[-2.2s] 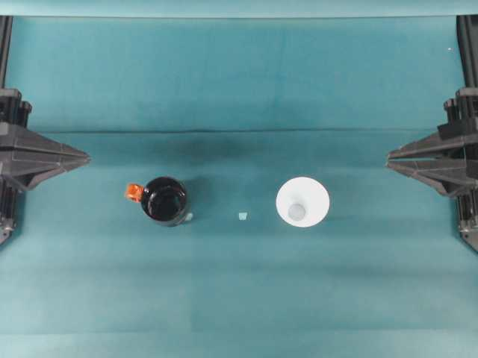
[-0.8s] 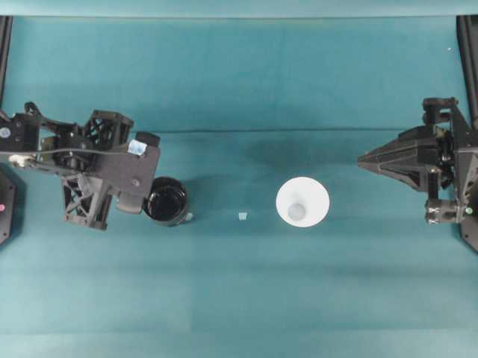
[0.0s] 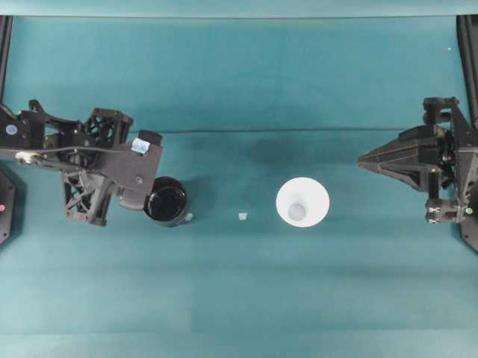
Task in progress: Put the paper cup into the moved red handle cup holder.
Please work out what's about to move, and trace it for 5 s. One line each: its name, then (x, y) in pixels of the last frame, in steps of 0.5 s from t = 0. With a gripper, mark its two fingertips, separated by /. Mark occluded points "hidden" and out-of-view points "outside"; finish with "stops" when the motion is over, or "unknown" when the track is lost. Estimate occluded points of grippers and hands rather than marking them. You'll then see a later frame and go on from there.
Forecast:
black cup holder with red handle: (162, 201) (162, 201) (162, 201) (162, 201) (161, 202) (161, 202) (162, 199) (168, 197) (193, 194) (224, 198) (228, 206)
robot's left gripper: (141, 180)/(139, 187) (148, 164)/(135, 210) (156, 172)/(144, 216) (154, 178)/(141, 220) (153, 178)/(143, 220) (149, 196)/(146, 209) (152, 200)/(149, 212) (144, 190)/(141, 203) (177, 188)/(174, 202) (207, 194)/(206, 208) (214, 202)/(212, 216)

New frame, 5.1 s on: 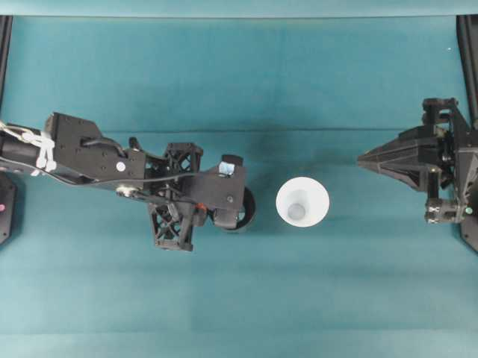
robot's left gripper: (212, 204)/(210, 218) (212, 207)/(210, 220) (211, 208)/(209, 221) (211, 208)/(210, 221) (217, 194)/(213, 236) (220, 193)/(217, 236) (214, 178)/(210, 224) (165, 159)/(160, 211) (148, 157)/(142, 210) stops
robot's right gripper: (362, 160)/(362, 160) (362, 160)/(362, 159) (362, 160)/(362, 159) (362, 160)/(362, 159) (362, 160)/(362, 159) (362, 160)/(362, 159) (357, 173)/(357, 171) (351, 173)/(352, 168) (333, 191)/(341, 164) (298, 200)/(322, 160) (294, 205)/(318, 173)

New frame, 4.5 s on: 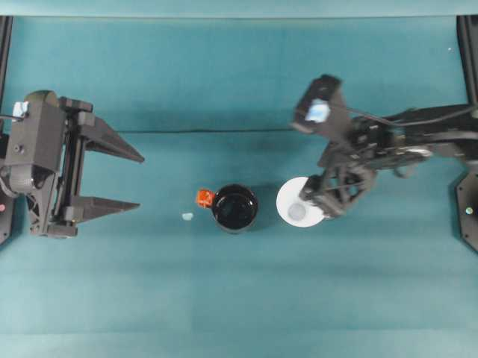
white paper cup: (302, 202) (302, 202) (298, 199) (280, 189) (242, 193) (237, 199) (236, 203) (234, 204) stops
robot's right gripper: (297, 200)/(321, 161) (295, 204)/(317, 173) (304, 190)/(304, 190) (292, 174)/(292, 174) (245, 173)/(245, 173) (242, 182)/(242, 182) (242, 187)/(242, 187) (240, 192)/(244, 185) (230, 208)/(253, 172) (230, 193)/(253, 155) (266, 191)/(286, 150)

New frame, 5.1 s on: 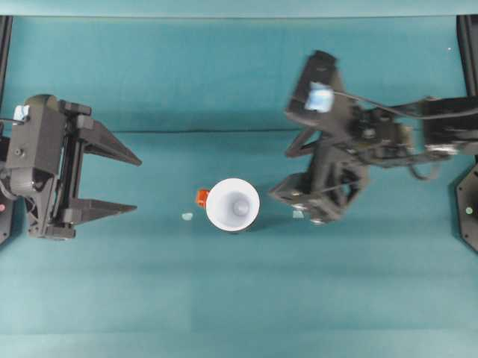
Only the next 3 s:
robot's right gripper: (271, 193)/(289, 150) (319, 178)/(329, 129) (331, 181)/(340, 132) (332, 183)/(341, 135) stops

